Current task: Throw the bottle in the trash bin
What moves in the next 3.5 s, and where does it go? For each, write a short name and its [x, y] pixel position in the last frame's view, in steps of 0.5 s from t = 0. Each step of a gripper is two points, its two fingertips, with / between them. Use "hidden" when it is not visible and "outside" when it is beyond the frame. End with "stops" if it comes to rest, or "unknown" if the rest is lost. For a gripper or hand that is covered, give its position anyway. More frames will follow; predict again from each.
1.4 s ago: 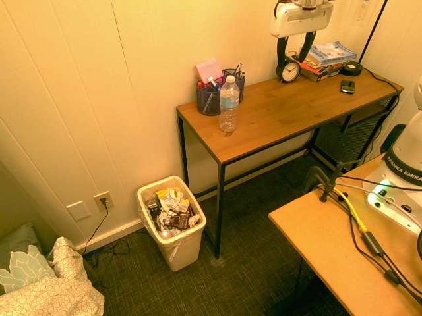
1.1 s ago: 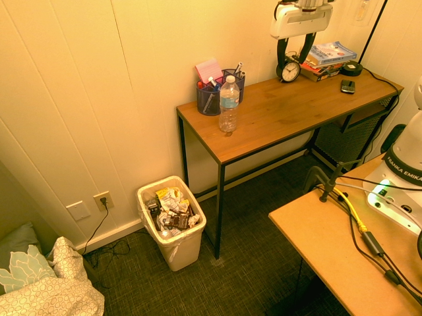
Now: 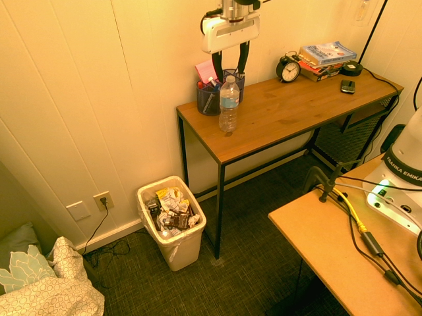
clear plastic water bottle: [229, 105] [229, 105] [229, 105] [229, 105] [230, 105] [221, 103] [211, 102] [193, 134]
robot gripper: [220, 80]/[240, 74] [222, 93]/[242, 83] [222, 98]/[241, 90] [224, 98]/[240, 90] [226, 98]/[239, 90] [217, 96]/[229, 86] [208, 94]/[219, 83] [186, 125]/[197, 113]

